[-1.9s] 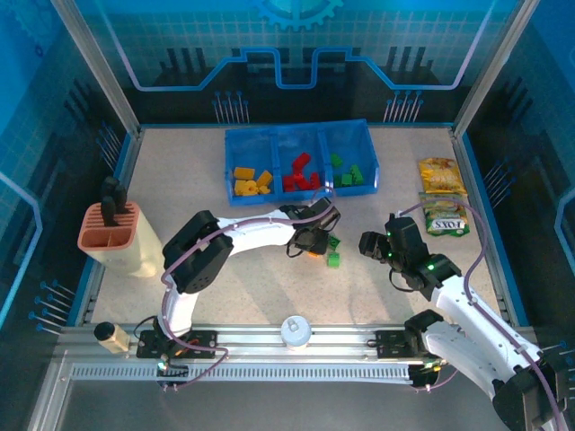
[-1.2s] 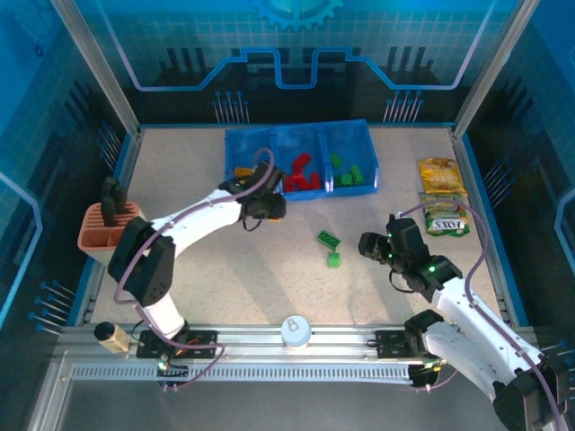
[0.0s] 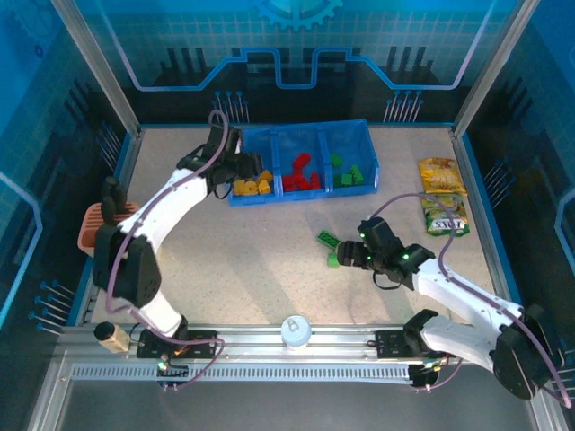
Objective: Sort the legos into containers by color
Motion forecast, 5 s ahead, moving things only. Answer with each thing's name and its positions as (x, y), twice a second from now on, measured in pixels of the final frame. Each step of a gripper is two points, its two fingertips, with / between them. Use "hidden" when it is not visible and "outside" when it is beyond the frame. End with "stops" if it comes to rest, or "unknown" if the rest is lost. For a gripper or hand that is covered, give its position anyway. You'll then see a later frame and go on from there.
small green lego brick: (333, 260) hidden hidden hidden hidden hidden (335, 166) stops
long green lego brick: (328, 240) hidden hidden (328, 240) (328, 240) (328, 240) (328, 240) (328, 240) hidden hidden (345, 159)
robot's left gripper: (238, 169)/(256, 165) (231, 200)/(250, 197) (226, 221)/(244, 219) (228, 229)/(247, 228) (232, 246)/(251, 247) (229, 248)/(248, 248) (235, 256)/(253, 257) (244, 266)/(260, 269) (245, 266)/(261, 268) (247, 266)/(263, 268) (242, 258)/(259, 262)
robot's right gripper: (343, 252)/(369, 255) (323, 257)/(344, 255) (328, 255)/(337, 254) (347, 198)/(356, 198) (347, 165)/(356, 166) (337, 170)/(361, 172) (324, 225)/(347, 220) (318, 244)/(337, 236) (326, 235)/(334, 232) (349, 182)/(357, 181) (341, 154)/(355, 154)

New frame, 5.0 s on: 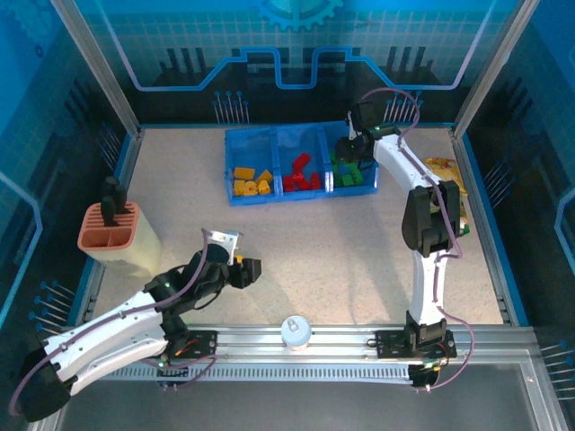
long green lego brick: (345, 159) (344, 169) stops
robot's left gripper: (242, 258)/(259, 262) (236, 246)/(256, 252) (225, 233)/(256, 241) (220, 224)/(254, 233) (196, 215)/(234, 221) (171, 225)/(209, 225) (171, 237)/(208, 237) (171, 238)/(207, 237) (170, 235)/(206, 233) (170, 230)/(205, 227) (170, 227)/(205, 223)
robot's right gripper: (340, 155)/(356, 155) (339, 155)/(363, 156) (348, 172)/(380, 169) (360, 177)/(395, 170) (375, 200)/(412, 193) (388, 223)/(425, 220) (393, 235)/(428, 235) (388, 240)/(422, 239) (387, 233)/(421, 233) (388, 225)/(423, 226) (387, 223)/(421, 223)

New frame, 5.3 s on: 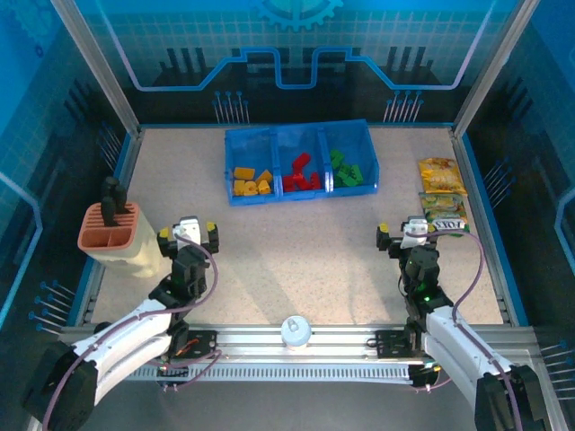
robot's left gripper: (169, 228)/(204, 223) (167, 226)/(201, 220) (169, 223)/(204, 218) (173, 218)/(207, 214) (171, 215)/(206, 211) (168, 216)/(201, 209) (166, 214)/(199, 207) (185, 207)/(217, 207) (189, 206)/(221, 208) (186, 196)/(217, 196) (185, 199)/(215, 198)
robot's right gripper: (387, 223)/(421, 223) (386, 219)/(421, 219) (382, 218)/(416, 217) (379, 215)/(413, 214) (388, 212)/(421, 213) (386, 211)/(419, 213) (368, 211)/(400, 206) (369, 208)/(401, 203) (379, 196)/(410, 195) (375, 200)/(406, 198) (367, 203)/(397, 197)

